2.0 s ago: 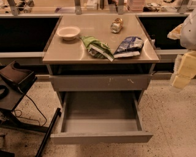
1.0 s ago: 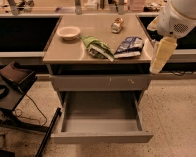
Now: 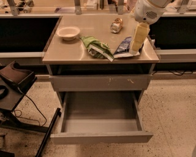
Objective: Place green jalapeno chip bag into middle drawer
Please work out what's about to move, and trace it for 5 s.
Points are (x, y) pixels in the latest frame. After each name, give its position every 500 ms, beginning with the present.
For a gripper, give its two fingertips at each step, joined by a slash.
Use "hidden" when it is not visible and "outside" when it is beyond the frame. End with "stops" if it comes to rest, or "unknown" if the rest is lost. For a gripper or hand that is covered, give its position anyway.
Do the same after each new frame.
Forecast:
green jalapeno chip bag: (97, 48) (97, 48) (97, 48) (97, 48) (98, 48) (98, 48) (98, 48) (95, 45) (92, 42) (95, 43) (111, 51)
robot gripper: (133, 53)/(129, 17) (124, 54)/(120, 18) (105, 56)/(96, 25) (96, 59)/(88, 32) (95, 59)/(89, 36) (95, 58)/(92, 41) (92, 57)/(92, 48) (89, 53)/(88, 44) (85, 49)/(84, 41) (87, 49)/(86, 41) (100, 56)/(98, 46)

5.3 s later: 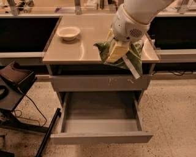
green jalapeno chip bag: (122, 57) (120, 61) (120, 76) (127, 99) (126, 110) (125, 112) (121, 111) (117, 110) (117, 111) (116, 114) (115, 118)
robot gripper: (108, 61)/(106, 50) (107, 65)/(105, 54) (108, 81)/(107, 70) (114, 102)/(112, 91) (115, 111)/(114, 101) (114, 113)/(113, 103) (111, 113)/(110, 104) (109, 112)/(108, 103) (109, 113)/(108, 104) (109, 116)/(108, 108) (108, 120)/(108, 112)

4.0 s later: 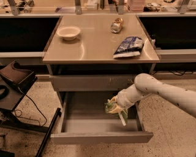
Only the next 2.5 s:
green jalapeno chip bag: (117, 111) (116, 114) (115, 118) (114, 121) stops
robot gripper: (109, 113)/(108, 104) (109, 116)/(108, 108) (108, 120)/(108, 112) (109, 123)/(108, 114) (110, 126)/(108, 111) (112, 130)/(108, 108)

